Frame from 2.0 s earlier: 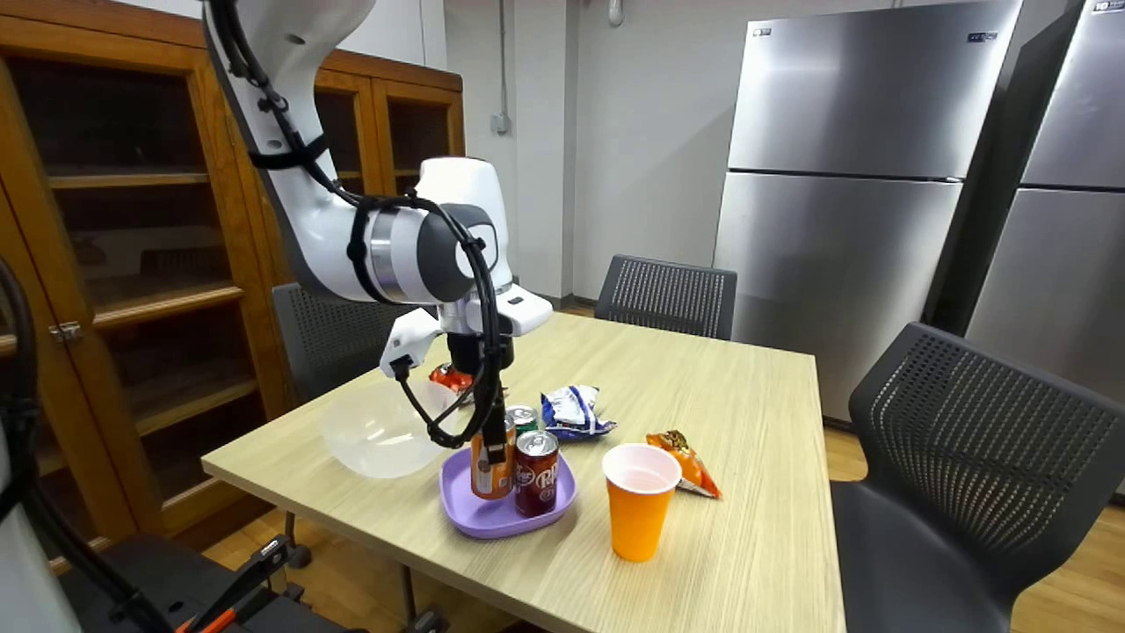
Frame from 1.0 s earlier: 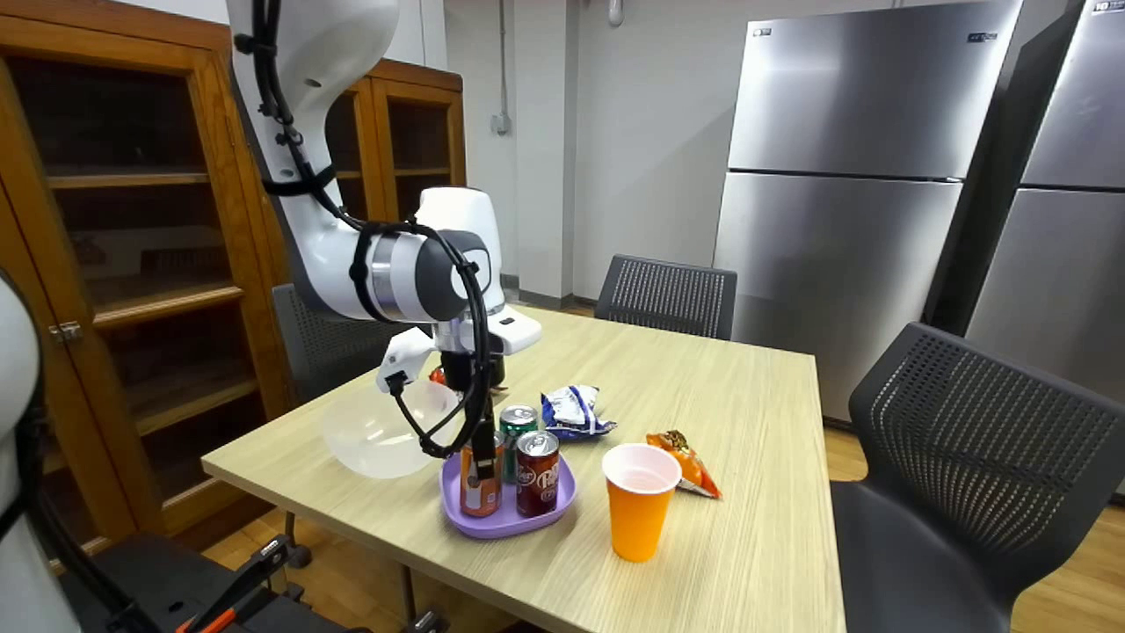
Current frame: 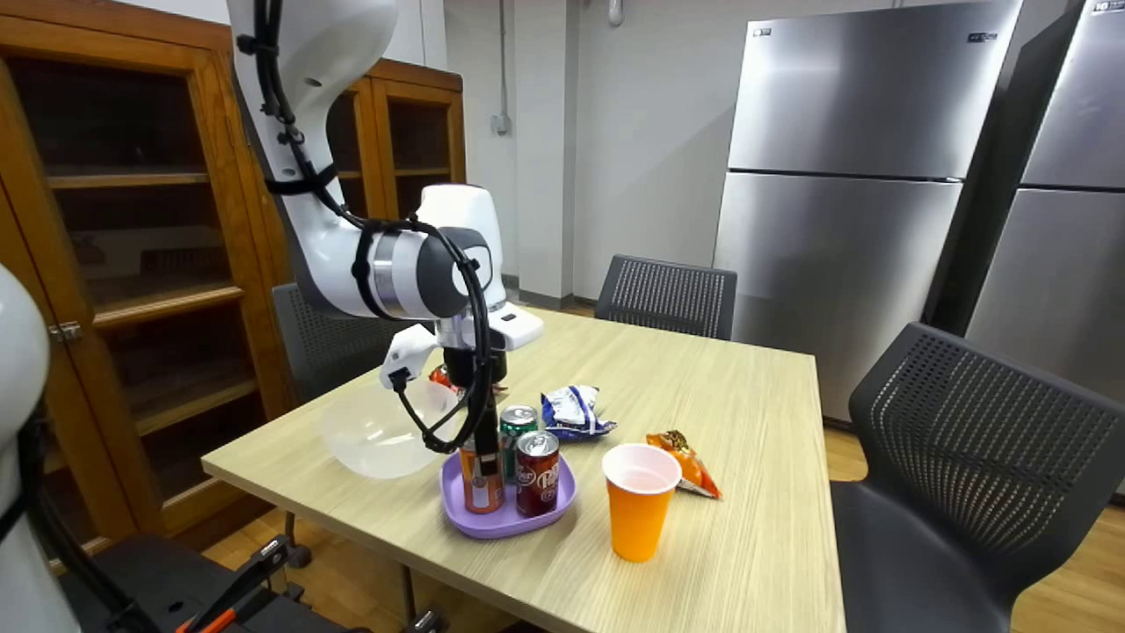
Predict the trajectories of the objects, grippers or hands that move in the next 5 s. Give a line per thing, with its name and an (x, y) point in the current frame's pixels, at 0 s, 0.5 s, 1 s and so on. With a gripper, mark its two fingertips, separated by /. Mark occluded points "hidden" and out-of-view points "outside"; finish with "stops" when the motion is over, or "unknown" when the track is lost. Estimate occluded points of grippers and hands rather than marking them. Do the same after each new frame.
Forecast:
gripper: (491, 471)/(482, 437) (487, 451)/(478, 417) (498, 411)/(486, 378) (537, 376)/(523, 343) (573, 365)/(558, 333) (573, 368)/(559, 336) (598, 375)/(586, 342) (628, 380)/(617, 348) (656, 402)/(647, 370) (675, 429)/(670, 396) (678, 447)/(677, 414)

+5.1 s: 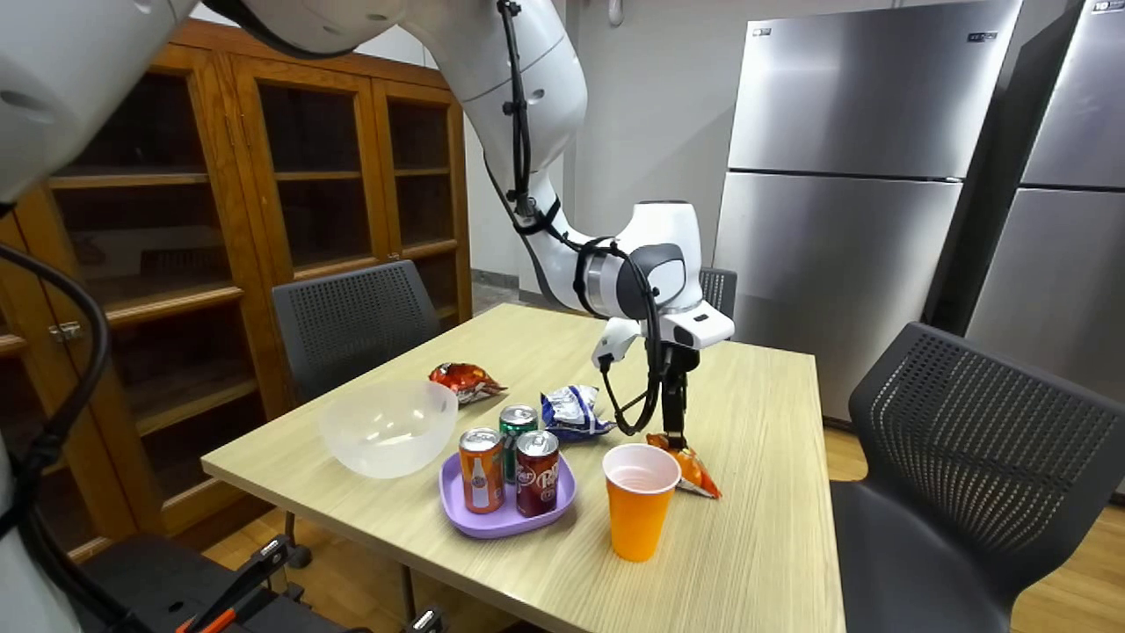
orange snack bag: (680, 464) (682, 466) (686, 462) (687, 455) (683, 431) (655, 389) (610, 357) (550, 345) (479, 350) (424, 360) (403, 382)
gripper: (678, 448)/(677, 416) (678, 452)/(678, 420) (678, 448)/(678, 431) (676, 439)/(676, 438) (675, 418)/(675, 417) (646, 375)/(646, 375) (602, 339)/(602, 339) (537, 326)/(537, 325) (461, 325)/(461, 325) (402, 344)/(402, 343) (377, 365)/(376, 365)

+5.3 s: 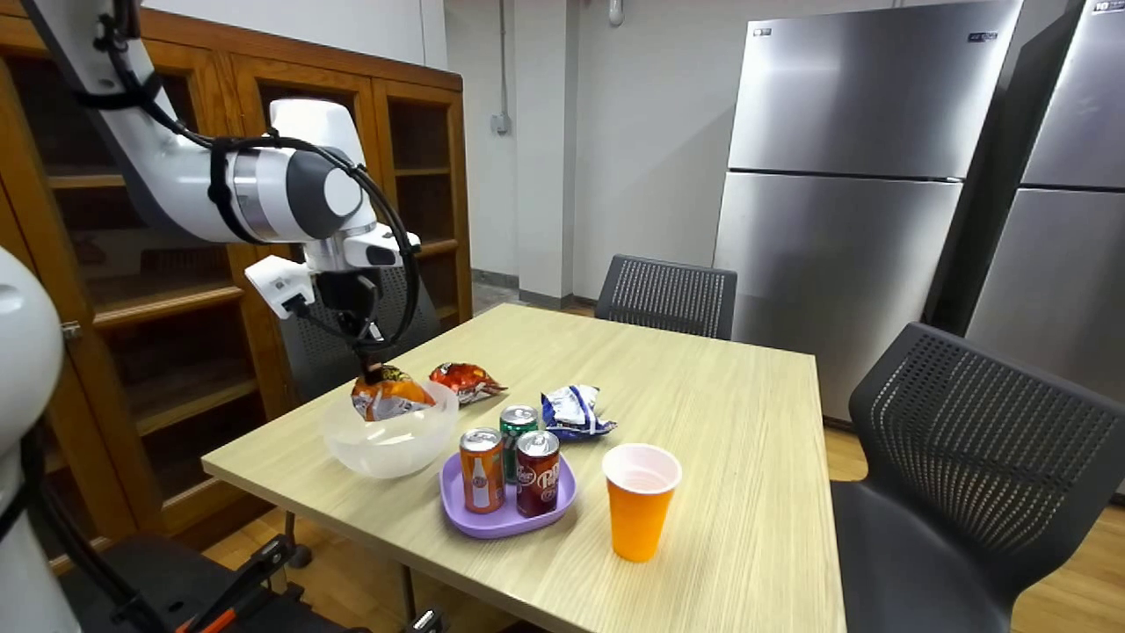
orange snack bag: (388, 396) (394, 412) (392, 424) (389, 428) (385, 433) stops
gripper: (375, 379)/(374, 379) (380, 396)/(379, 396) (381, 412)/(379, 410) (390, 397)/(374, 382) (409, 352)/(388, 329) (423, 339)/(402, 316) (432, 345)/(415, 323) (443, 358)/(430, 337) (455, 367)/(445, 345) (458, 371)/(451, 353) (458, 368)/(455, 362)

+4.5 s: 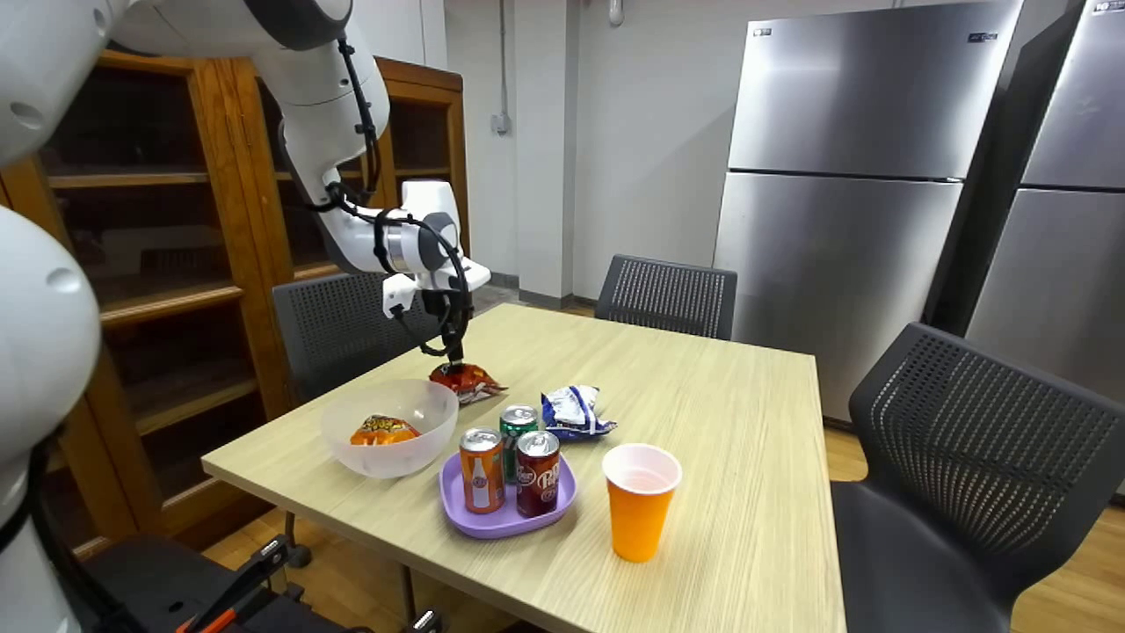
red snack bag: (464, 382) (462, 372) (460, 363) (457, 352) (447, 336) (435, 359) (423, 382) (414, 397) (408, 404) (406, 409) (406, 413)
gripper: (458, 371)/(451, 354) (458, 368)/(455, 363) (456, 364)/(456, 364) (451, 338)/(450, 338) (439, 323)/(439, 322) (418, 341)/(418, 341) (409, 370)/(409, 370) (400, 381)/(400, 381) (394, 391)/(394, 391) (394, 401)/(387, 390) (397, 395)/(384, 374)

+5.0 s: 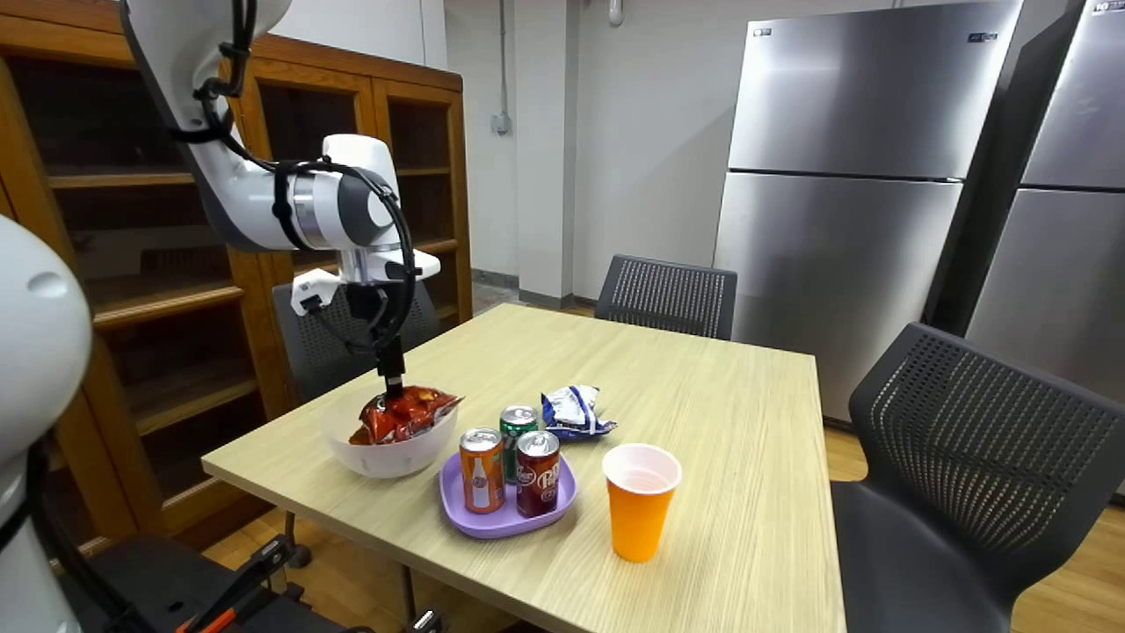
gripper: (397, 395)/(384, 374) (416, 362)/(402, 339) (453, 345)/(438, 321) (506, 340)/(483, 316) (557, 344)/(524, 322) (579, 366)/(540, 348) (588, 386)/(546, 371) (594, 396)/(551, 383) (596, 403)/(554, 390) (595, 401)/(554, 389) (585, 404)/(564, 397)

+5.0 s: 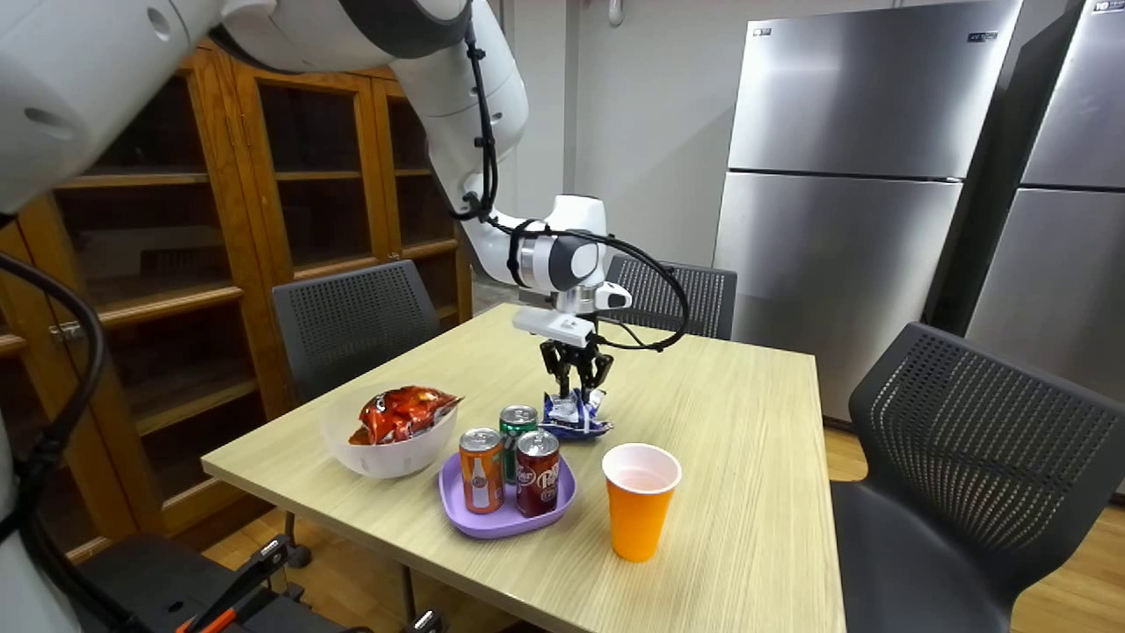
blue and white snack bag: (573, 415) (570, 412) (566, 406) (556, 380) (535, 358) (487, 351) (439, 346) (400, 355) (360, 363) (347, 378) (354, 388)
gripper: (585, 404)/(564, 397) (575, 402)/(575, 402) (576, 395)/(576, 395) (577, 367)/(577, 367) (550, 344)/(550, 344) (504, 331)/(504, 331) (452, 328)/(452, 328) (403, 332)/(403, 332) (369, 344)/(369, 344) (362, 359)/(361, 359) (368, 370)/(368, 370)

